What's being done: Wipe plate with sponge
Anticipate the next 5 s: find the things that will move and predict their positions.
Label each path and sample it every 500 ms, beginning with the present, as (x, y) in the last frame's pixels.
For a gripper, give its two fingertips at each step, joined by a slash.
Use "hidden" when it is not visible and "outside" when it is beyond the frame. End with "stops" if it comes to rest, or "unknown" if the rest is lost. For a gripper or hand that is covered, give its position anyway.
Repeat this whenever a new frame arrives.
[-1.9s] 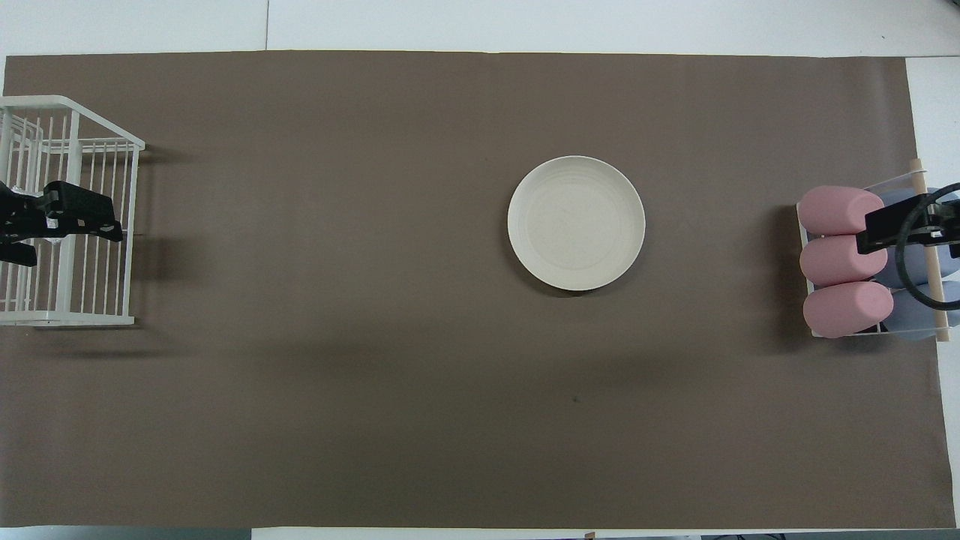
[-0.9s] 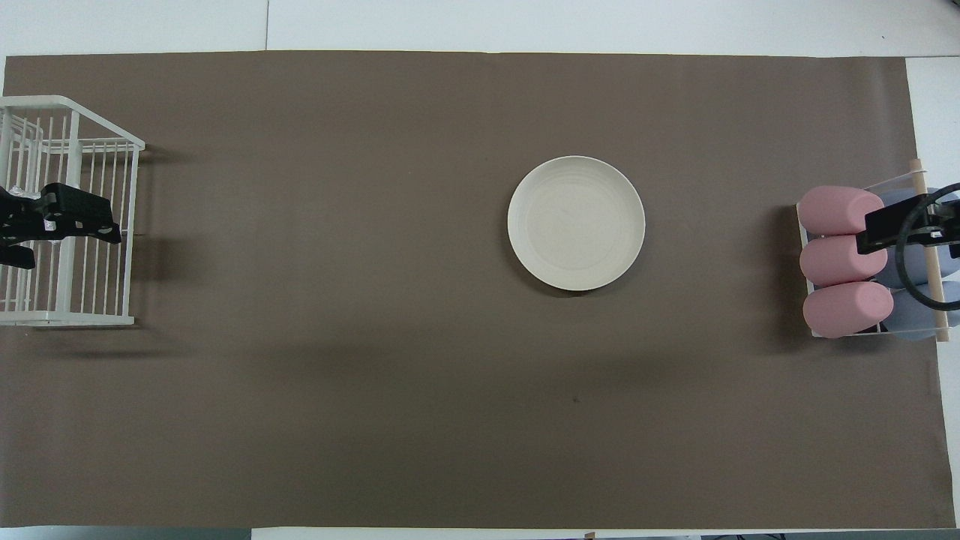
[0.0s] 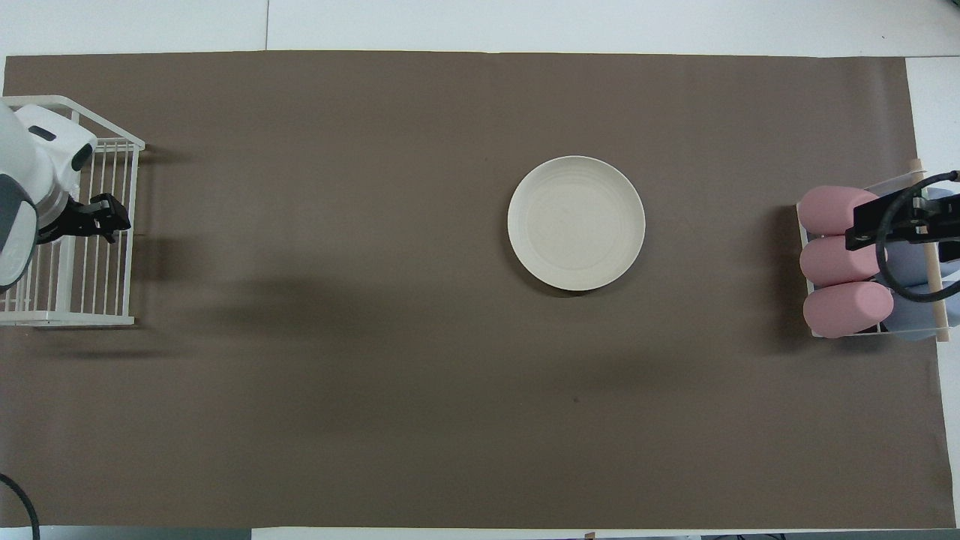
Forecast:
silver mesh sponge: hidden hidden hidden hidden hidden (36, 243) (115, 233) (208, 240) (289, 295) (350, 346) (352, 353)
robot's left gripper: (101, 230)/(19, 242) (92, 222)/(11, 222) (78, 211)/(21, 210) (53, 211)/(51, 211) (29, 206)/(26, 206) (58, 222)/(55, 223) (84, 210)/(82, 212) (180, 224)/(179, 226) (251, 279)/(251, 281) (308, 338)/(309, 339) (324, 352)/(324, 352)
robot's right gripper: (924, 253)/(835, 238) (869, 267)/(783, 236) (837, 286)/(769, 224) (803, 300)/(752, 222) (811, 298)/(757, 224) (797, 304)/(754, 224) (745, 324)/(707, 240) (629, 362)/(607, 271) (527, 399)/(514, 308) (441, 416)/(431, 330) (401, 422)/(388, 341)

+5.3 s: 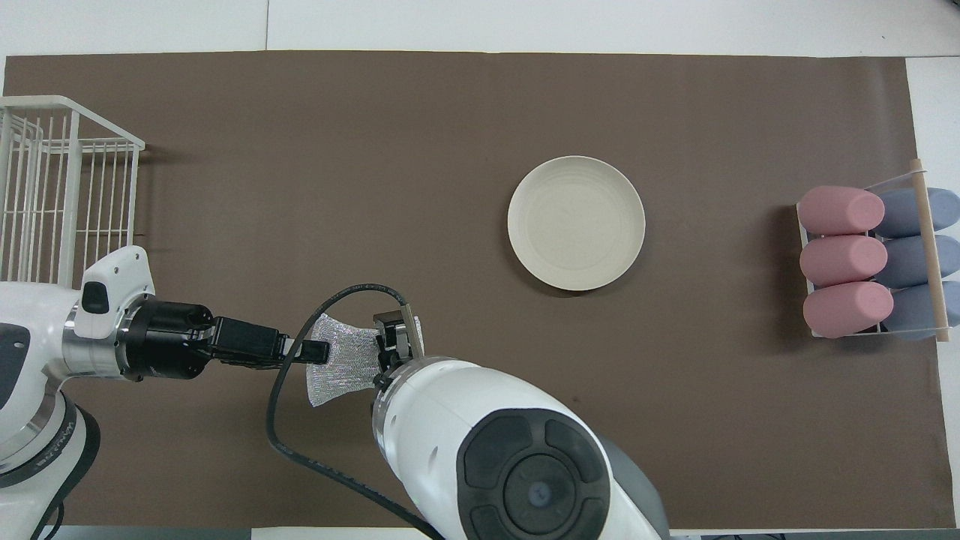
silver mesh sponge: (354, 359) (345, 366) (343, 371) (390, 361) (471, 341) (530, 282) (556, 266) (575, 252) (592, 238) (573, 245) (547, 254)
robot's left gripper: (324, 352)/(324, 352) (324, 356)/(325, 356) (324, 360)/(325, 362) (306, 357)/(317, 371) (305, 362)/(314, 375) (291, 362)/(275, 370) (201, 353)/(168, 358) (146, 340)/(95, 344) (161, 298)/(105, 317) (169, 289)/(114, 309) (183, 276)/(130, 297)
robot's right gripper: (392, 419)/(379, 344) (377, 387)/(375, 378) (377, 384)/(377, 383) (392, 393)/(392, 392) (501, 339)/(500, 338) (570, 260)/(570, 259) (583, 255)/(582, 254) (568, 248)/(567, 247) (604, 229)/(604, 228) (581, 237)/(580, 237) (561, 244)/(561, 244)

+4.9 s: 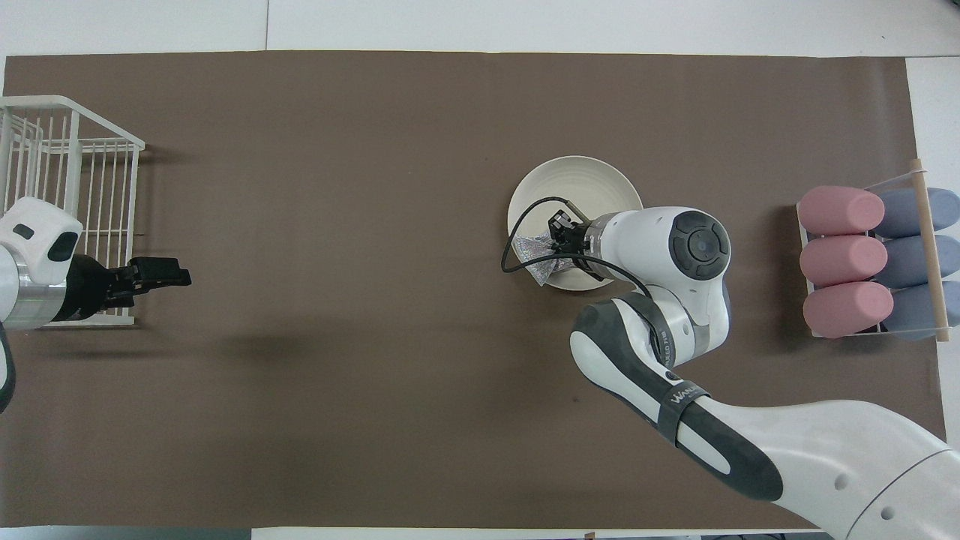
silver mesh sponge: (540, 256) (592, 235) (575, 243) (560, 249) (544, 251) (505, 271) (471, 305) (465, 314) stops
robot's left gripper: (183, 276)/(130, 297) (184, 276)/(130, 297) (223, 269)/(177, 293) (258, 268)/(217, 295) (258, 267)/(218, 295) (277, 246)/(256, 285) (285, 264)/(278, 299) (324, 284)/(319, 313) (434, 309)/(411, 327) (449, 309)/(434, 321) (444, 314)/(444, 315)
robot's right gripper: (557, 247)/(556, 246) (604, 226)/(603, 226) (569, 239)/(568, 239) (556, 245)/(555, 244) (567, 232)/(567, 231) (522, 263)/(522, 262) (510, 313)/(510, 312) (498, 310)/(498, 309) stops

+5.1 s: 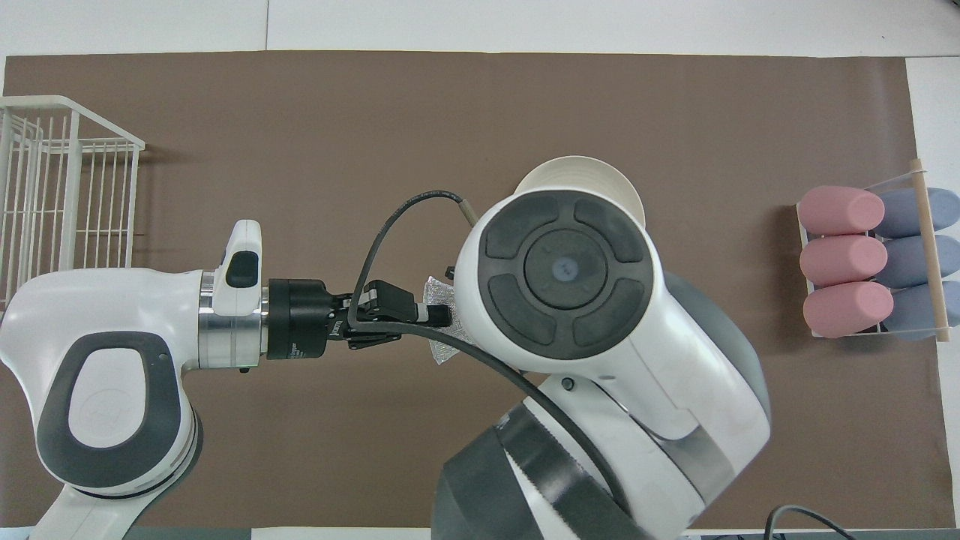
silver mesh sponge: (462, 316) (461, 315) (385, 296) (294, 278) (169, 278) (69, 283) hidden hidden hidden hidden hidden
robot's left gripper: (444, 314)/(444, 315) (433, 305)/(432, 306) (341, 275)/(341, 276) (249, 276)/(247, 278) (151, 268)/(149, 269) (28, 269)/(24, 270) outside (4, 215)/(1, 215) (28, 217)/(25, 217) (38, 215)/(35, 215) (60, 215)/(26, 213)
robot's right gripper: (498, 310)/(498, 309) (570, 314)/(531, 266) (792, 250)/(708, 216) (886, 251)/(790, 245) (901, 245)/(808, 250) (924, 247)/(832, 252) (942, 242)/(851, 249) (949, 242)/(858, 249) outside/(874, 250) (954, 244)/(864, 252) (954, 244)/(864, 252)

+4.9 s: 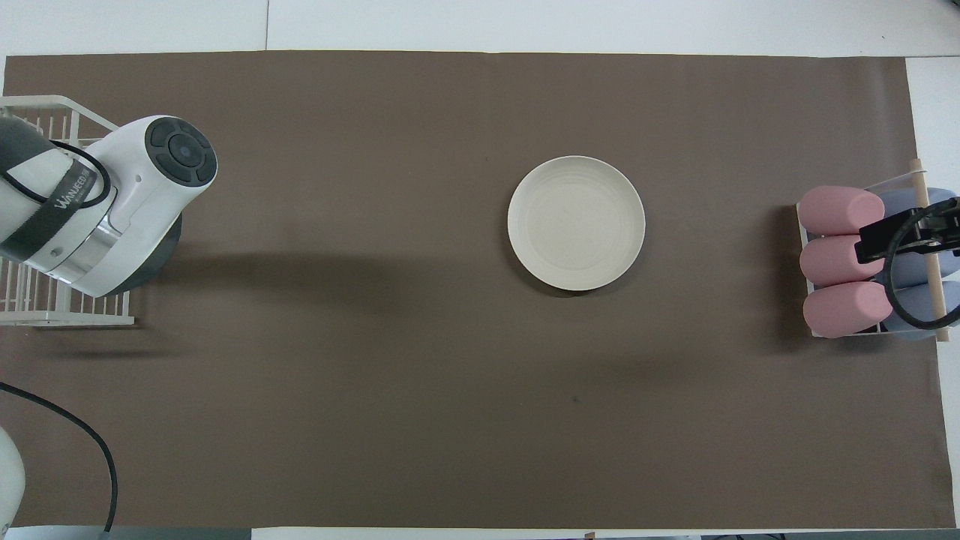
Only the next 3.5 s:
robot's left gripper: (51, 214)/(35, 213) (84, 216)/(4, 210) (109, 214)/(28, 218) (96, 195)/(11, 219) (78, 227)/outside (121, 271)/(43, 292) (106, 248)/(25, 269) (113, 254)/(32, 274)

